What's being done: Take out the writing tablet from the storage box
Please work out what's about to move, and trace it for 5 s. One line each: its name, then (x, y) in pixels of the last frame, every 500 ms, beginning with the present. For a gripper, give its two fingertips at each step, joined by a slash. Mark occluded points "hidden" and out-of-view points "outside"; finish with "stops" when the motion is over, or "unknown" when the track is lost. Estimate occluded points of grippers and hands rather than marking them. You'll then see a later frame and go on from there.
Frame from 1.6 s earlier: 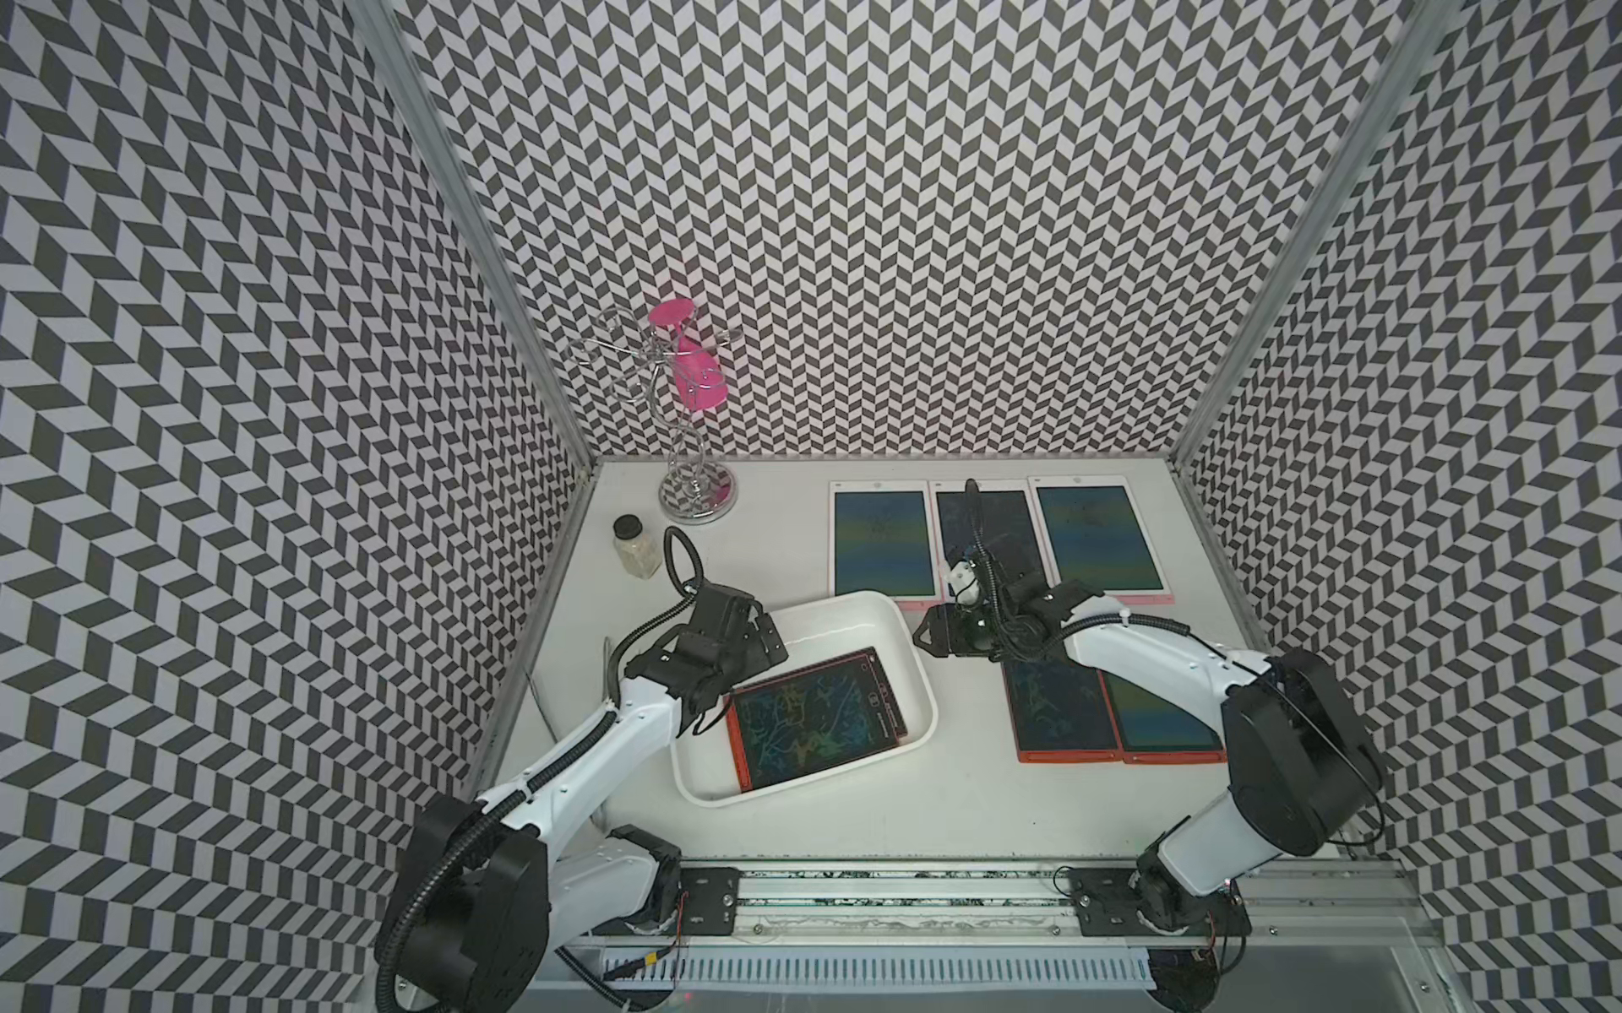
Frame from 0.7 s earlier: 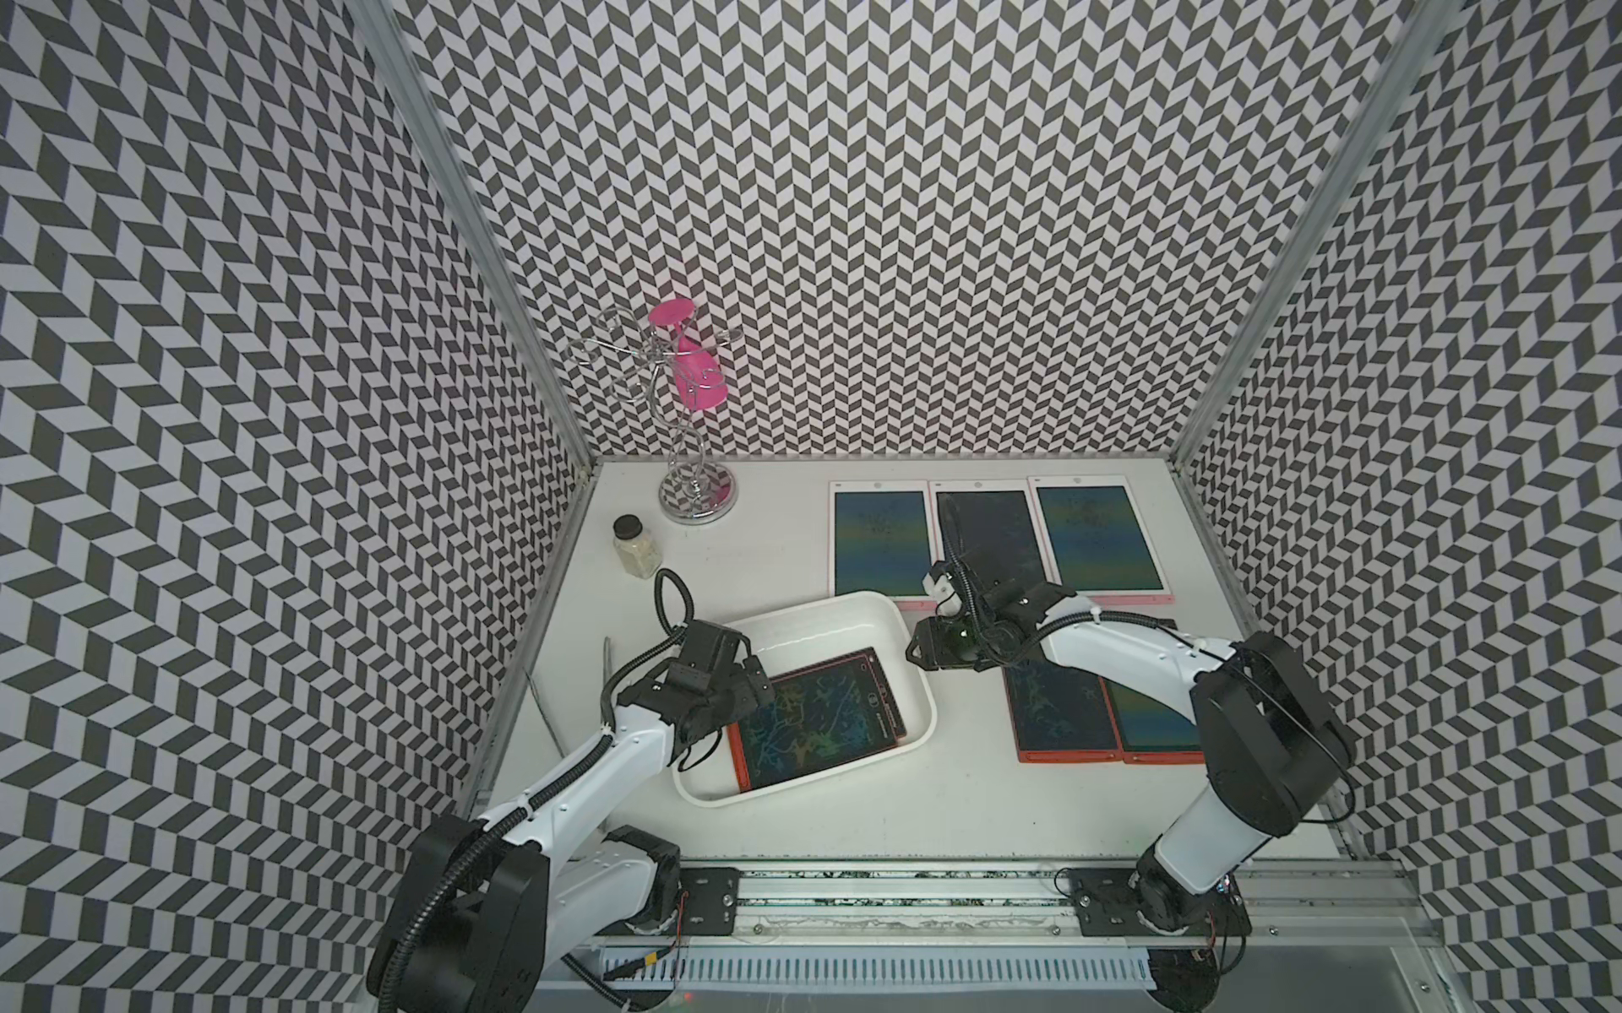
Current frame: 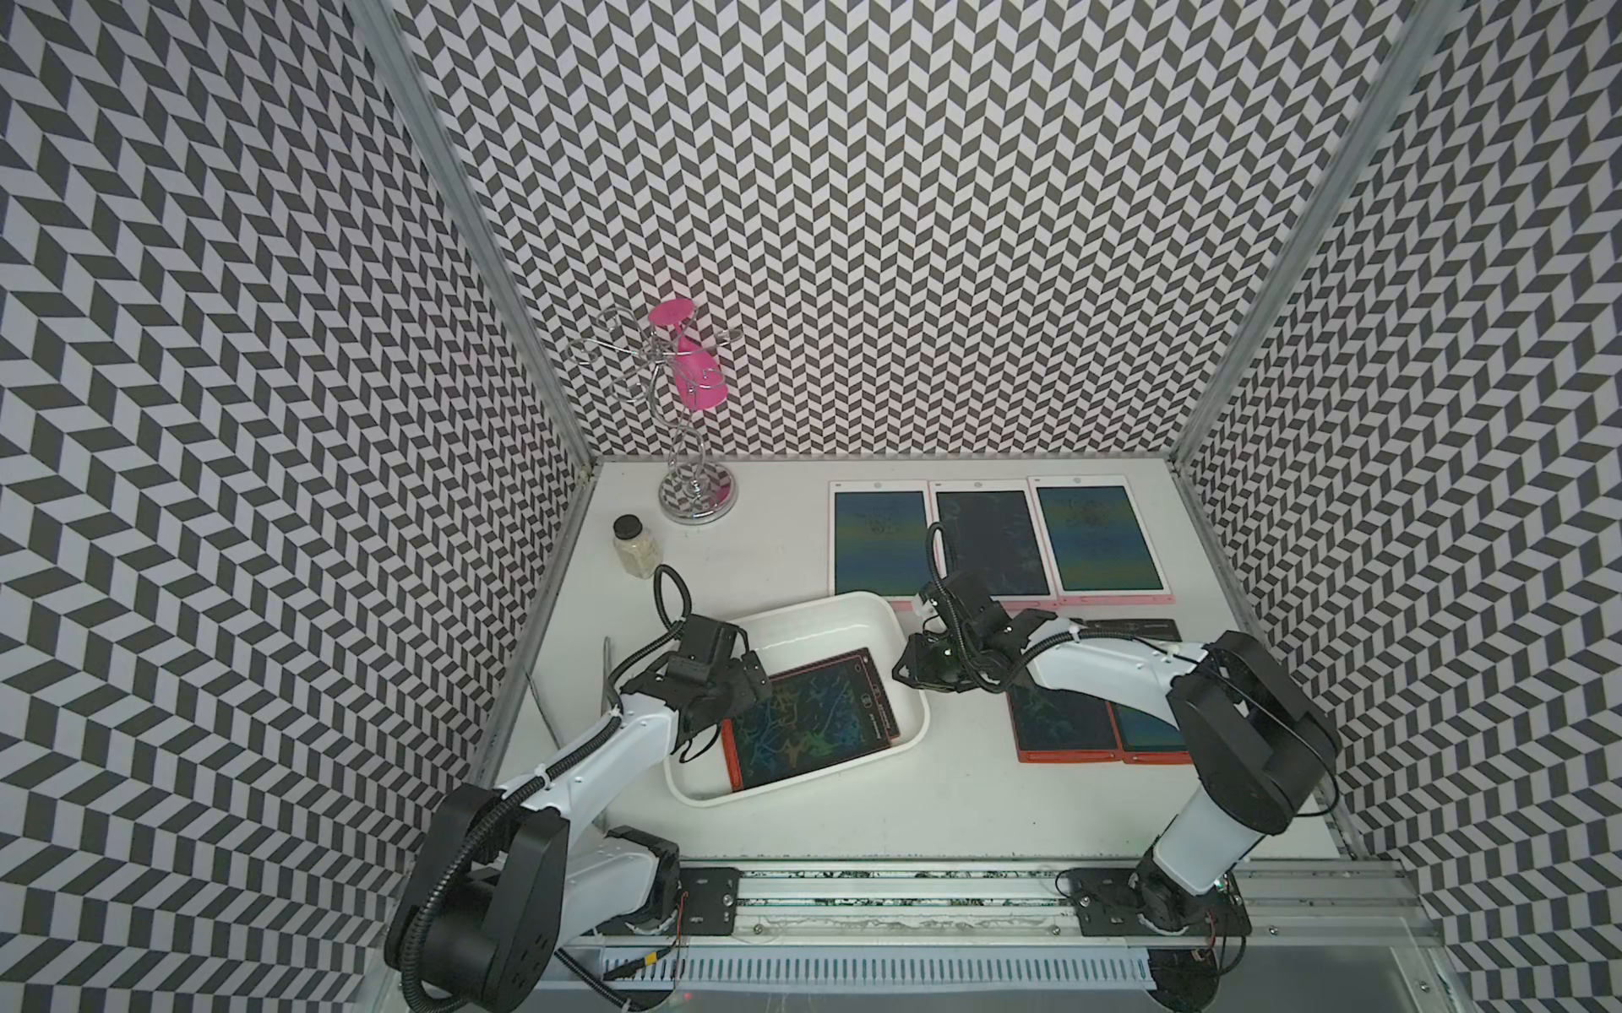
red-framed writing tablet: (808, 719) (802, 714) (795, 709) (788, 704) (790, 701) (793, 698) (793, 695) (793, 691) (793, 688) (791, 682) (793, 671)
white storage box: (793, 696) (784, 691) (775, 686) (765, 681) (759, 681) stops
robot's left gripper: (707, 708)/(762, 679) (711, 701)/(764, 675) (709, 690)/(762, 663) (707, 684)/(759, 658) (707, 680)/(758, 655) (714, 677)/(761, 655) (715, 671)/(760, 651) (716, 664)/(756, 646) (719, 659)/(758, 641) (731, 665)/(764, 650) (742, 650)/(749, 646)
robot's right gripper: (892, 675)/(905, 678) (880, 677)/(890, 679) (872, 675)/(881, 677) (869, 675)/(877, 676) (863, 674)/(871, 675) stops

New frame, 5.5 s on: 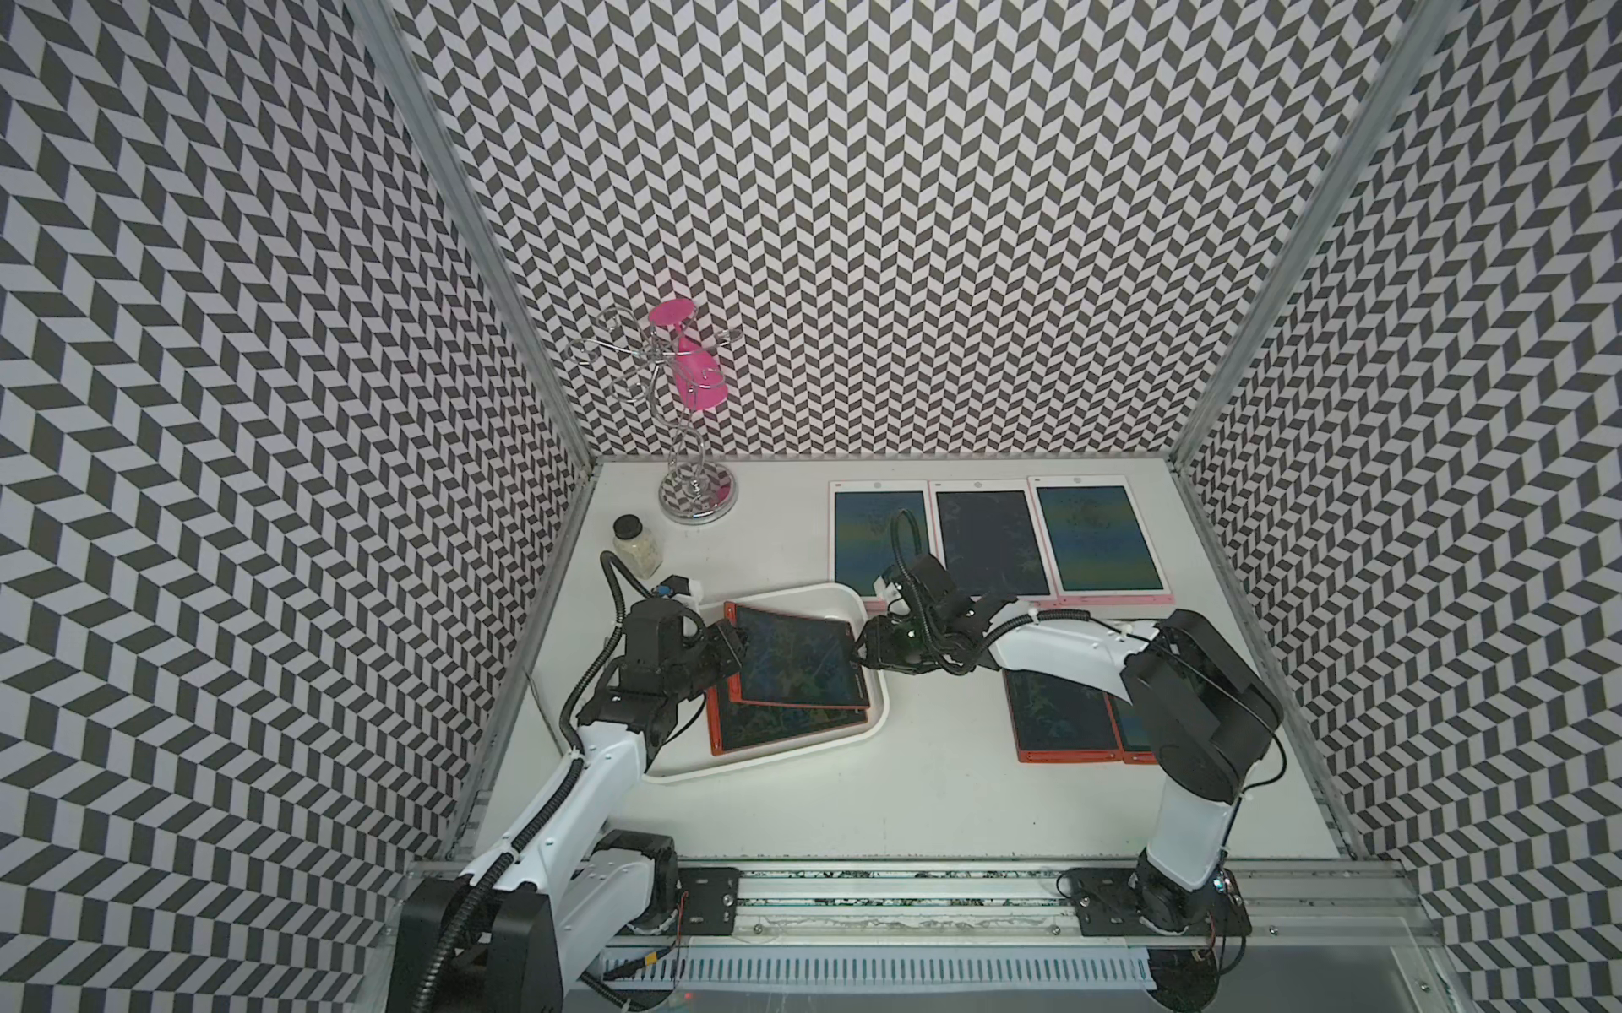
red-framed writing tablet: (796, 658) (778, 652) (769, 629) (792, 608) (813, 612) (830, 617) (839, 607) (850, 592) (862, 579) (871, 569) (876, 560)
red-framed writing tablet: (786, 699) (763, 697) stops
robot's left gripper: (748, 635)/(750, 634) (733, 628)/(733, 628) (729, 608)/(729, 608) (743, 580)/(744, 579) (772, 600)/(773, 600) (774, 595)/(774, 594) (781, 590)/(782, 590) (791, 576)/(791, 576) (815, 574)/(815, 573) stops
robot's right gripper: (851, 654)/(874, 658) (865, 618)/(889, 623) (886, 608)/(909, 613) (926, 609)/(944, 617) (946, 614)/(959, 623) (946, 621)/(956, 631) (942, 634)/(951, 643) (924, 629)/(932, 640) (915, 608)/(922, 621) (912, 580)/(916, 589) (911, 565)/(912, 567)

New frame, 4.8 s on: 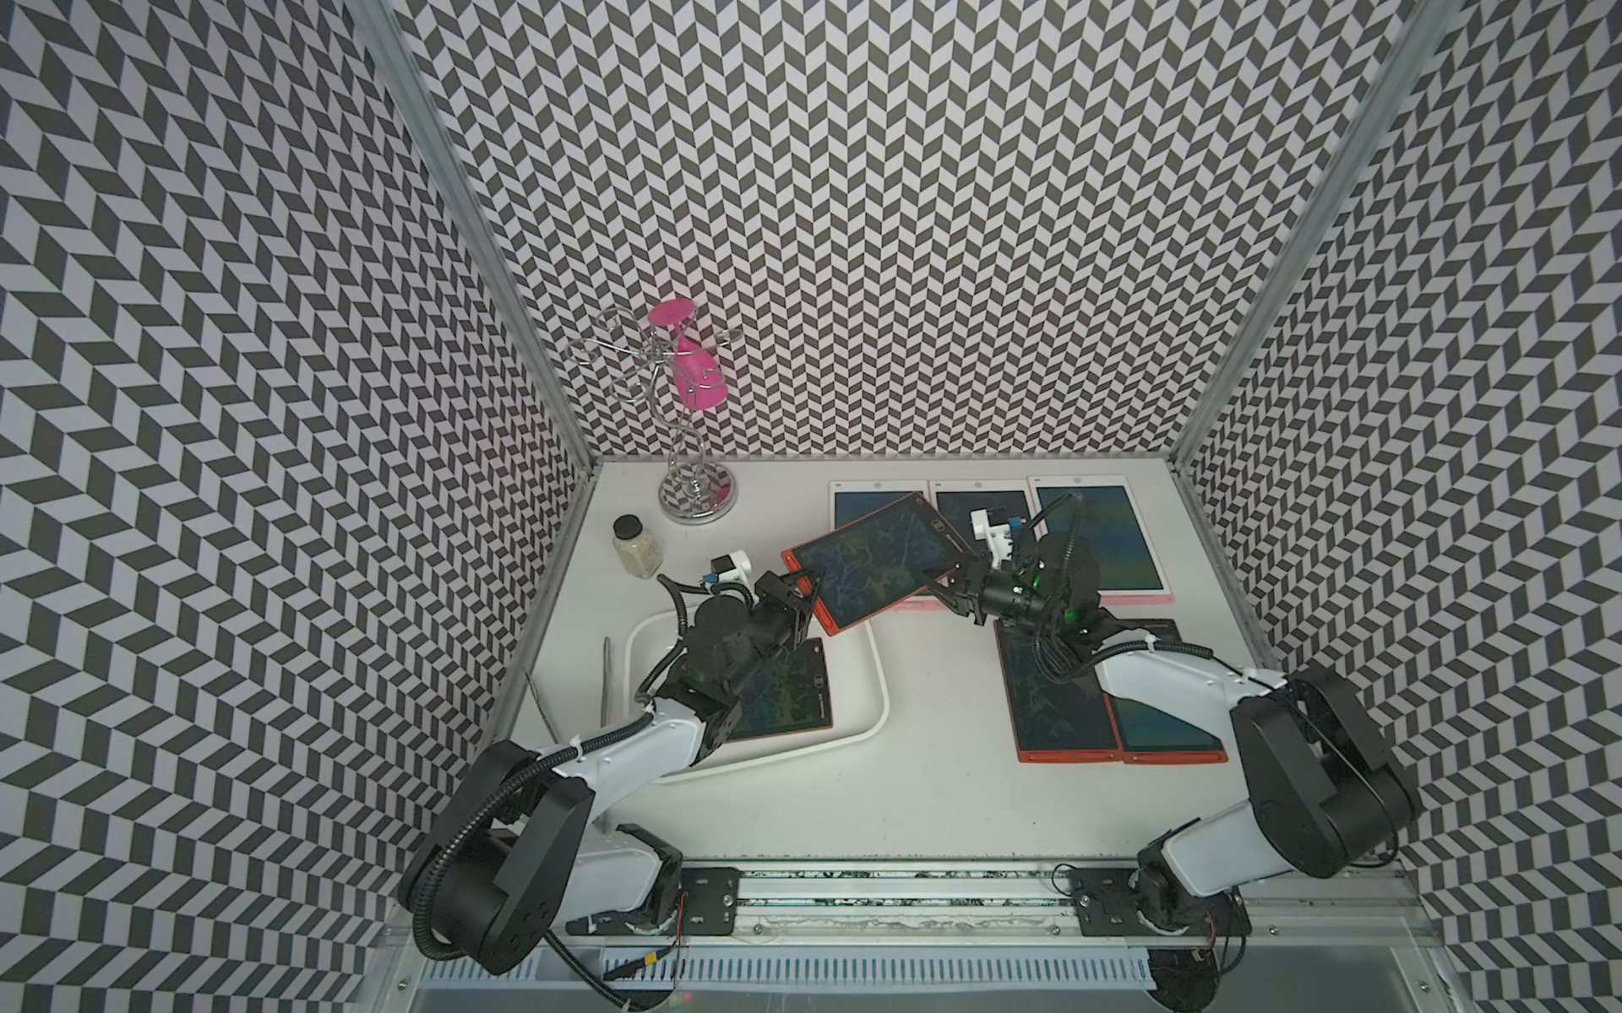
red-framed writing tablet: (874, 562) (879, 557) (901, 563) (908, 570) (912, 576) (914, 580) (910, 581) (913, 585) stops
robot's left gripper: (826, 570)/(826, 570) (828, 587)/(832, 571) (781, 577)/(791, 557) (830, 555)/(853, 547) (848, 558)/(869, 557) (856, 557)/(876, 558) (876, 564)/(887, 566) (886, 575)/(890, 576) stops
robot's right gripper: (911, 569)/(912, 573) (915, 559)/(916, 560) (936, 560)/(936, 562) (947, 576)/(947, 577) (949, 576)/(950, 578) (948, 575)/(949, 577) (946, 573)/(946, 574) (942, 568)/(944, 573) (942, 565)/(946, 574) (955, 550)/(960, 563) (989, 541)/(996, 556)

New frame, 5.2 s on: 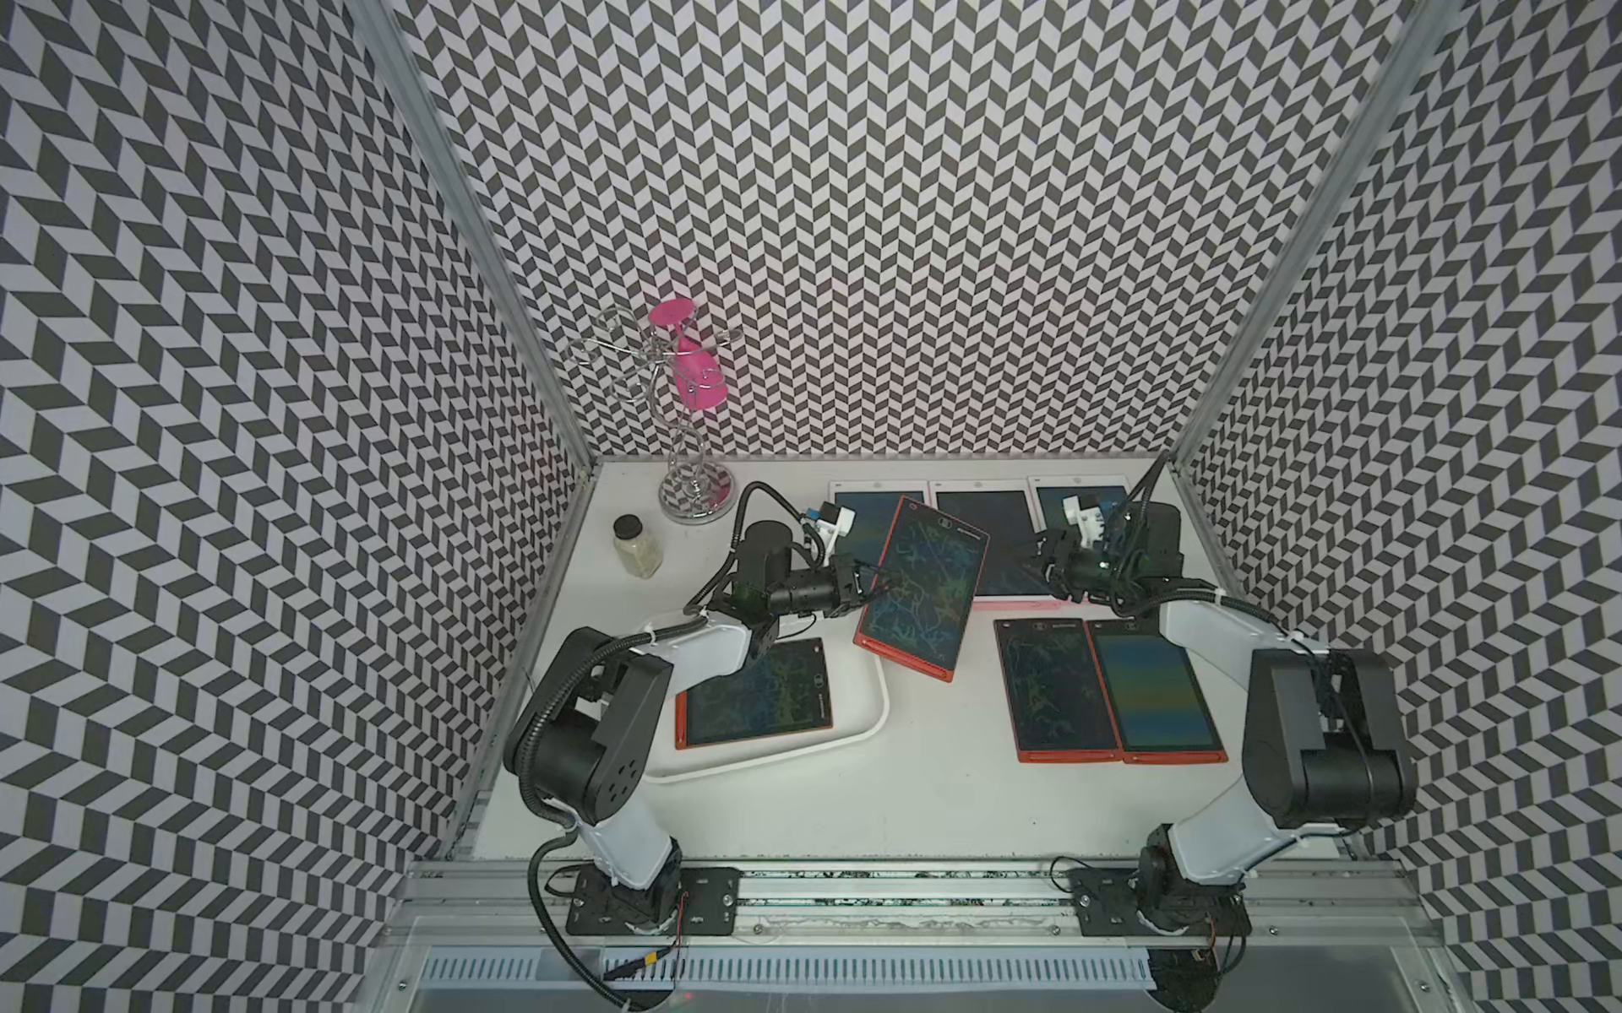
red-framed writing tablet: (922, 588) (937, 636) (948, 664) (940, 674) (938, 674) (942, 675) (947, 675) (951, 676) (957, 675) stops
robot's left gripper: (901, 580)/(902, 579) (928, 625)/(929, 625) (933, 656)/(933, 655) (927, 665)/(928, 665) (925, 666)/(925, 666) (921, 675)/(921, 675) (931, 669)/(931, 669) (934, 668)/(934, 668) (940, 666)/(941, 665) (942, 670)/(948, 668) (943, 673)/(955, 669)
robot's right gripper: (1006, 545)/(1017, 562) (1054, 571)/(1071, 590) (1061, 591)/(1081, 609) stops

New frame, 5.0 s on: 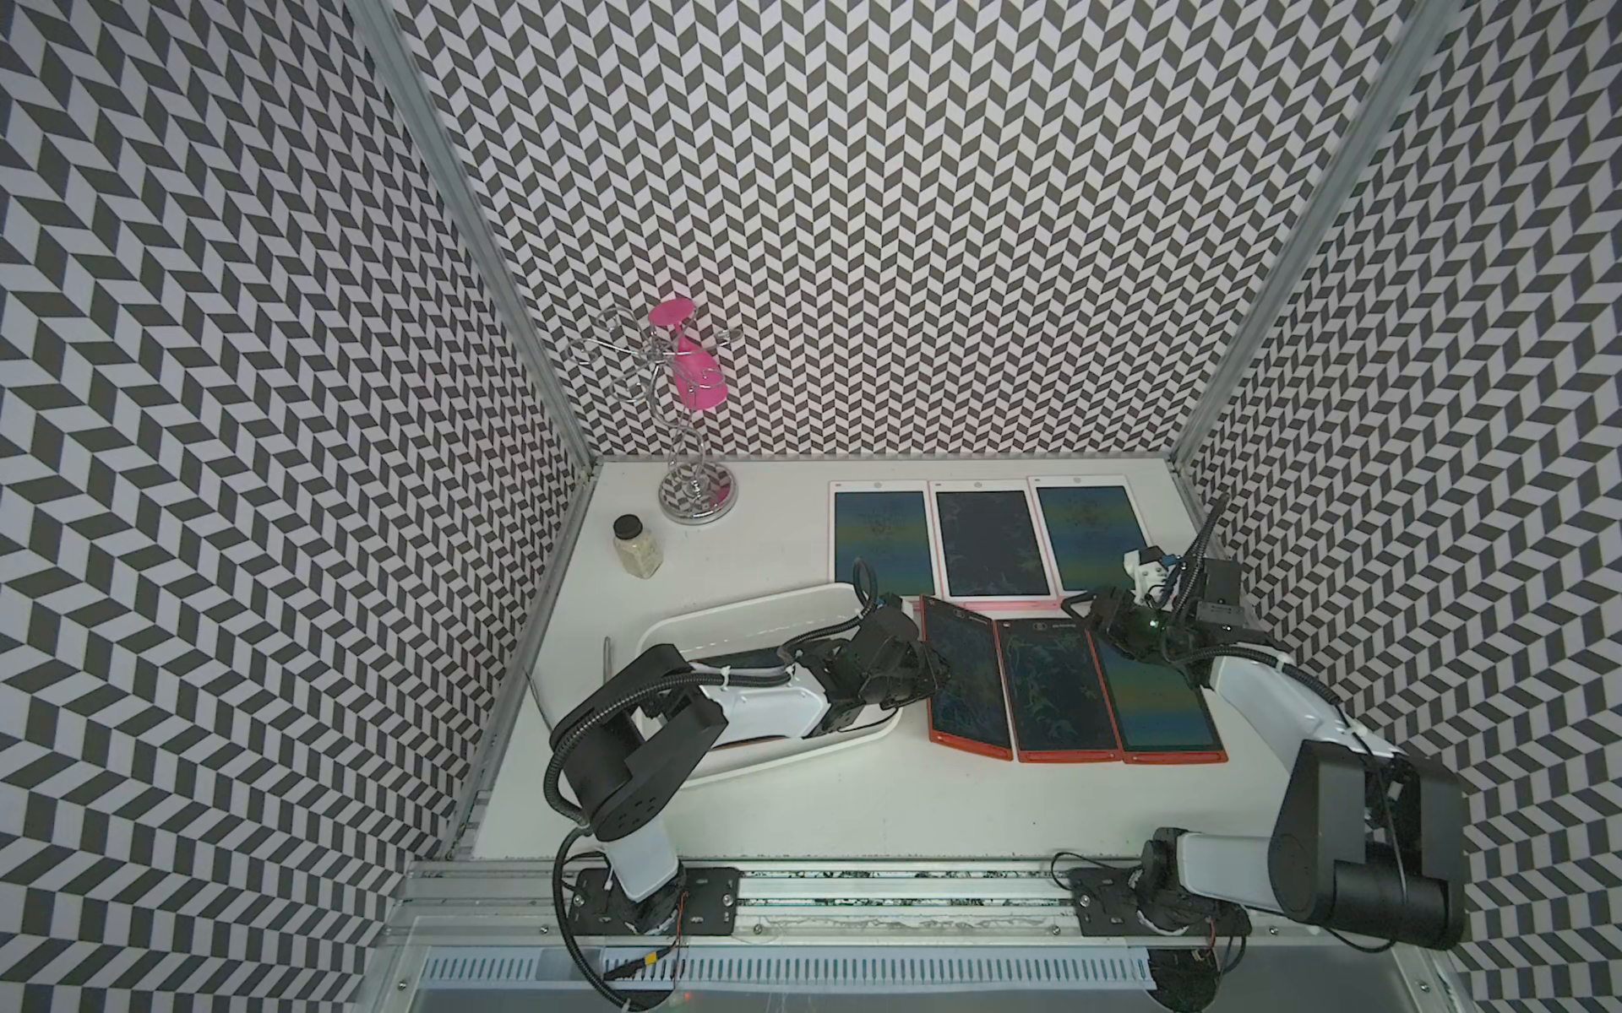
red-framed writing tablet: (768, 694) (765, 694) (759, 694) (753, 694) (748, 694) (739, 694) stops
white storage box: (765, 679) (763, 679) (756, 679) (750, 679) (745, 679) stops
robot's left gripper: (943, 673)/(955, 669) (944, 680)/(963, 674) (942, 677)/(970, 670) (927, 682)/(959, 675) (918, 684)/(950, 678) (902, 685)/(934, 679) (907, 655)/(941, 651) (746, 631)/(781, 614) (681, 641)/(712, 618) (679, 666)/(709, 642) (677, 671)/(708, 646)
robot's right gripper: (1064, 604)/(1083, 620) (1064, 604)/(1083, 620) (1064, 603)/(1083, 620) (1063, 604)/(1083, 620) (1062, 605)/(1081, 621) (1062, 605)/(1081, 621) (1016, 614)/(1037, 625) (901, 613)/(925, 615) (789, 636)/(817, 628) (782, 654)/(818, 643) (777, 654)/(815, 643)

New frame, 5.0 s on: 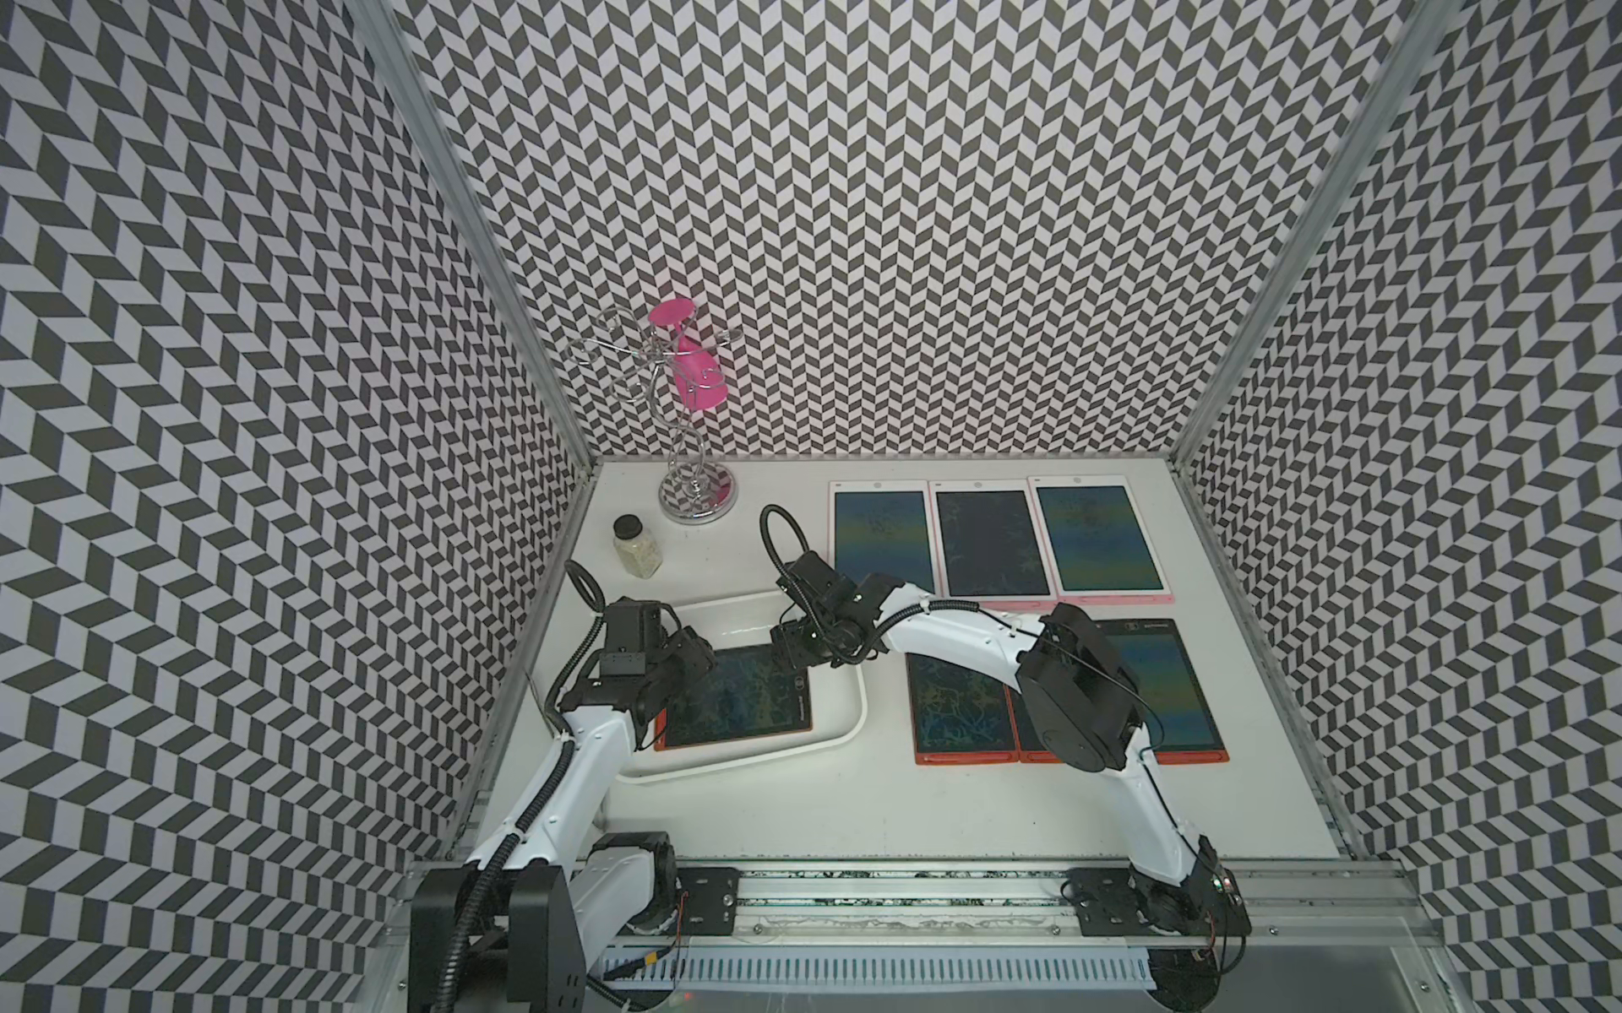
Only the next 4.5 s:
robot's left gripper: (677, 671)/(708, 646) (652, 648)/(687, 620) (628, 677)/(665, 643) (613, 698)/(652, 660) (616, 711)/(652, 674) (627, 703)/(662, 669) stops
robot's right gripper: (777, 654)/(815, 643) (784, 652)/(822, 643) (788, 657)/(824, 647) (789, 660)/(824, 649) (789, 660)/(825, 649) (780, 652)/(817, 643) (766, 670)/(802, 662) (772, 670)/(800, 670) stops

